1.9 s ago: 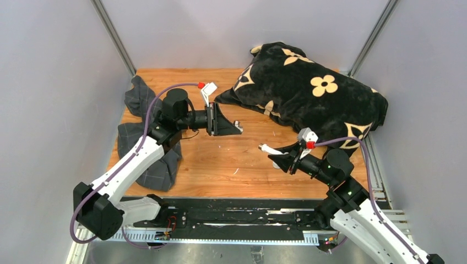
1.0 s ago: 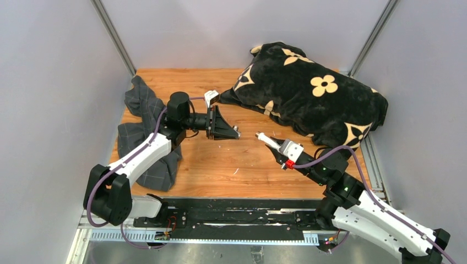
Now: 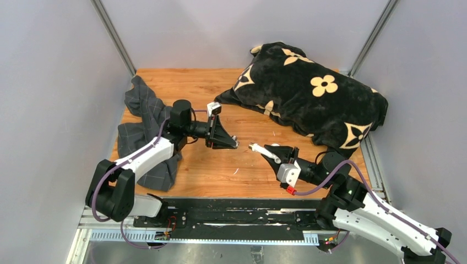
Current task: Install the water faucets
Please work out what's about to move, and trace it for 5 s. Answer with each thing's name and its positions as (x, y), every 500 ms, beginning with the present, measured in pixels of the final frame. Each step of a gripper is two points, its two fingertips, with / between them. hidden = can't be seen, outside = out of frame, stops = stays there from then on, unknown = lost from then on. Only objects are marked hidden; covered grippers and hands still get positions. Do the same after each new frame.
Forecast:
silver metal tee fitting: (235, 142) (227, 142) (226, 143) (226, 143) (227, 142) (227, 141) (228, 140) (228, 138) (228, 136) (228, 134) (229, 126)
white plastic faucet: (266, 152) (259, 153) (254, 152) (251, 151) (249, 151) (249, 150) (248, 149) (248, 148) (248, 147) (247, 147) (250, 136)
robot's left gripper: (235, 146)/(236, 143) (227, 146)/(227, 144) (227, 147)/(227, 145) (226, 147)/(226, 145) (228, 147)/(228, 144) (229, 147)/(229, 145) (229, 145)/(229, 142) (229, 145)/(229, 142) (230, 146)/(231, 144) (231, 139)/(231, 138) (232, 129)/(231, 128)
robot's right gripper: (261, 152)/(263, 146) (254, 158)/(255, 151) (248, 153)/(249, 147) (246, 151)/(247, 145) (243, 152)/(244, 146) (241, 153)/(243, 147) (240, 150)/(242, 144) (239, 150)/(241, 143) (238, 154)/(240, 148) (238, 148)/(239, 143) (239, 133)/(239, 131)

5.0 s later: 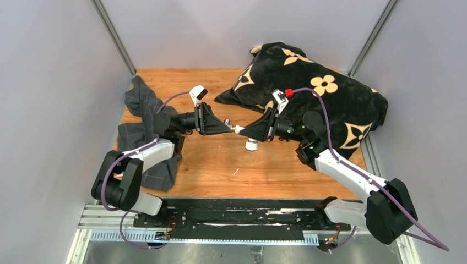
silver metal tee fitting: (229, 126) (233, 118) (231, 115) (231, 123) (230, 131) stops
white plastic faucet: (250, 136) (253, 128) (253, 126) (253, 133) (253, 138) (256, 139) (256, 139) (256, 139) stops
robot's left gripper: (232, 129)/(231, 128) (236, 123)/(235, 122) (237, 119)/(236, 120) (239, 120)/(238, 123) (241, 120)/(239, 123) (236, 123)/(238, 124) (235, 130)/(237, 129) (235, 131)/(236, 131) stops
robot's right gripper: (238, 133)/(239, 132) (244, 122)/(243, 124) (244, 121)/(243, 124) (244, 125)/(243, 127) (243, 132)/(242, 134) stops

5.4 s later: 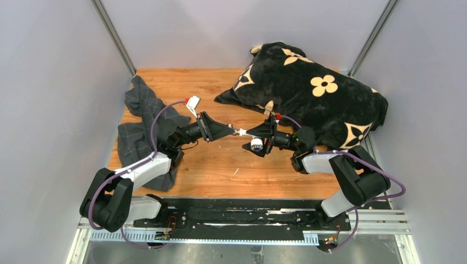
robot's left gripper: (234, 129)/(234, 129) (233, 128)/(233, 128) (233, 129)/(233, 128) (233, 131)/(233, 130) (233, 132)/(233, 131) (232, 135)/(232, 133) (232, 138)/(232, 136) (232, 139)/(232, 137) (232, 138)/(232, 137) (228, 126)/(228, 125) (229, 127)/(229, 126)
robot's right gripper: (246, 132)/(242, 145) (251, 133)/(248, 146) (249, 136)/(250, 148) (250, 136)/(250, 146) (255, 146)/(258, 149) (271, 155)/(278, 140) (260, 145)/(267, 128) (249, 150)/(254, 137) (249, 149)/(250, 146) (244, 138)/(243, 139) (249, 137)/(244, 145)

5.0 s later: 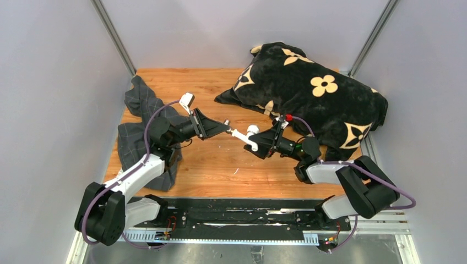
silver metal tee fitting: (228, 127) (228, 125) (228, 126) (228, 126) (228, 127) (227, 123) (225, 118) stops
white plastic faucet: (247, 137) (247, 134) (247, 135) (246, 136) (246, 136) (242, 136) (237, 135) stops
robot's left gripper: (229, 127)/(229, 126) (229, 125)/(230, 123) (228, 127)/(229, 124) (229, 127)/(229, 124) (228, 127)/(229, 124) (229, 126)/(229, 123) (226, 119)/(226, 116) (227, 120)/(227, 118) (226, 121)/(227, 119) (225, 120)/(225, 117) (222, 123)/(223, 120)
robot's right gripper: (249, 136)/(244, 145) (268, 136)/(274, 136) (258, 159)/(270, 141) (245, 145)/(255, 128) (246, 138)/(248, 135) (244, 141)/(246, 139) (237, 137)/(237, 139) (242, 134)/(238, 141) (255, 144)/(252, 152) (260, 155)/(269, 142) (248, 162)/(257, 142)

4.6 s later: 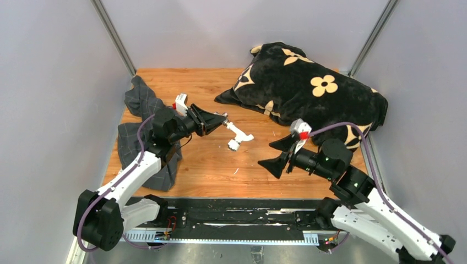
robot's right gripper: (258, 160)/(268, 144) (248, 160)/(256, 140) (242, 151)/(245, 136) (239, 144)/(240, 133) (237, 133)/(238, 130) (236, 134)/(238, 130) (231, 138)/(235, 133) (232, 134)/(234, 132) (242, 139)/(249, 135) (243, 155)/(257, 134) (243, 152)/(248, 135)

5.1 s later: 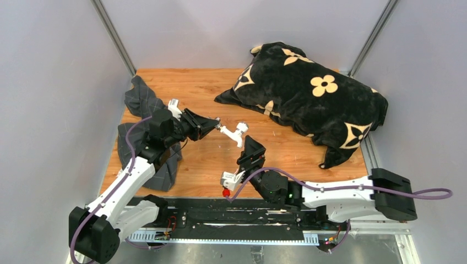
white plastic faucet: (235, 133) (235, 134) (235, 135) (234, 136) (230, 138) (227, 139) (230, 139) (229, 139) stops
robot's right gripper: (241, 151)/(245, 136) (238, 140)/(239, 132) (236, 132)/(236, 130) (234, 136)/(236, 133) (229, 142)/(232, 139) (228, 141)/(226, 140) (246, 144)/(250, 138) (239, 165)/(249, 144) (228, 158)/(230, 147) (227, 145)/(224, 139) (228, 135)/(227, 130)

